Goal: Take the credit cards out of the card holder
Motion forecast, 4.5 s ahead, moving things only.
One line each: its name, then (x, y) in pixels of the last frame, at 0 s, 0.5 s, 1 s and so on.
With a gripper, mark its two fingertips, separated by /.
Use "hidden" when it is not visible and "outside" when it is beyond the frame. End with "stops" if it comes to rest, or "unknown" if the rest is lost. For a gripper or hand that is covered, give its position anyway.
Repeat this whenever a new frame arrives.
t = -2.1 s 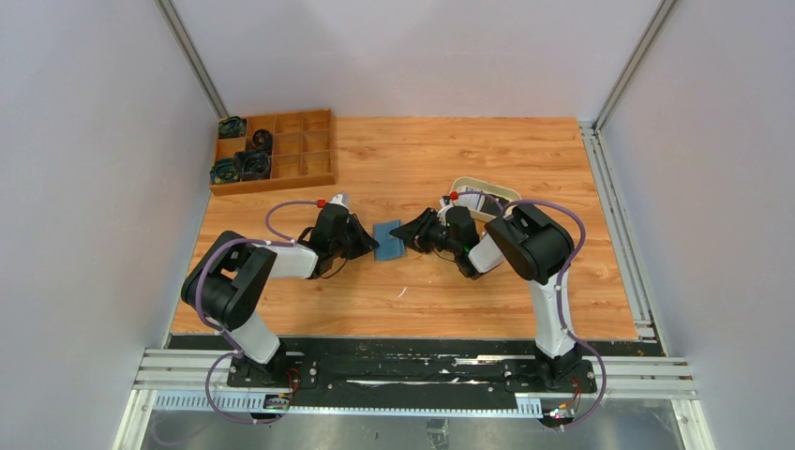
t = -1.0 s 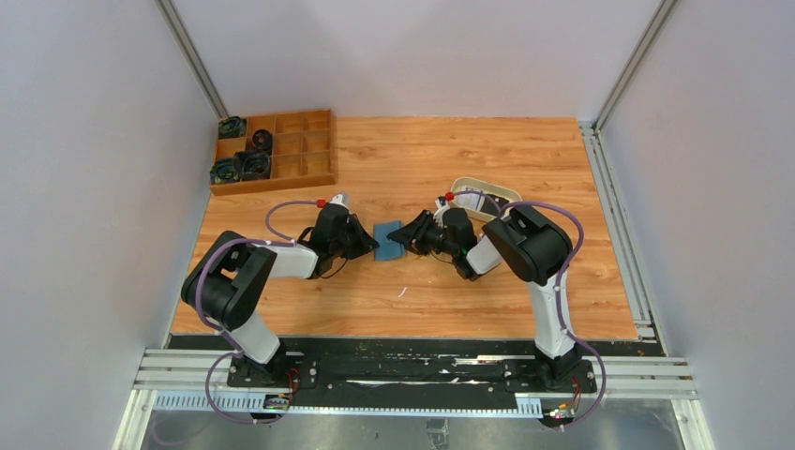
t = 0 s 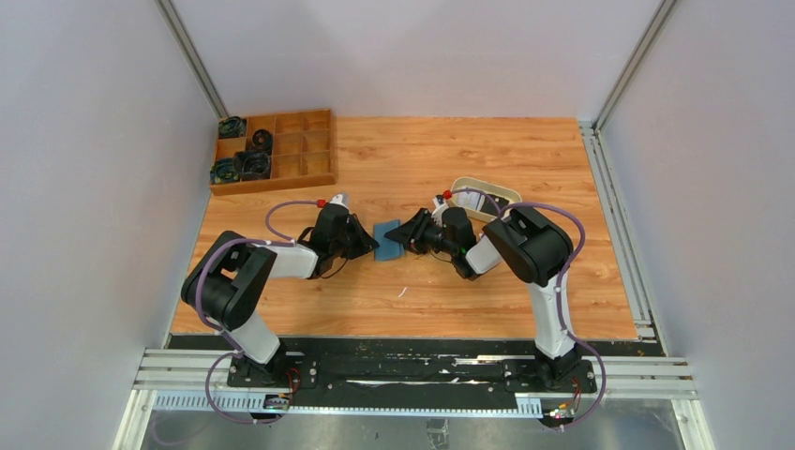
robot's left gripper: (376, 245)/(376, 245) (376, 245)/(376, 245) (376, 245)/(376, 245) (376, 245)/(376, 245) (376, 245)/(376, 245) (376, 245)/(376, 245) (376, 245)/(376, 245) (366, 244)/(374, 241) (336, 224)/(370, 220) (309, 205)/(344, 206)
robot's right gripper: (384, 235)/(388, 239) (387, 233)/(390, 237) (386, 233)/(389, 237) (384, 233)/(387, 236) (383, 236)/(386, 239) (384, 238)/(386, 239) (382, 237)/(389, 242) (392, 210)/(411, 214) (419, 216)/(446, 214) (445, 214)/(478, 212)

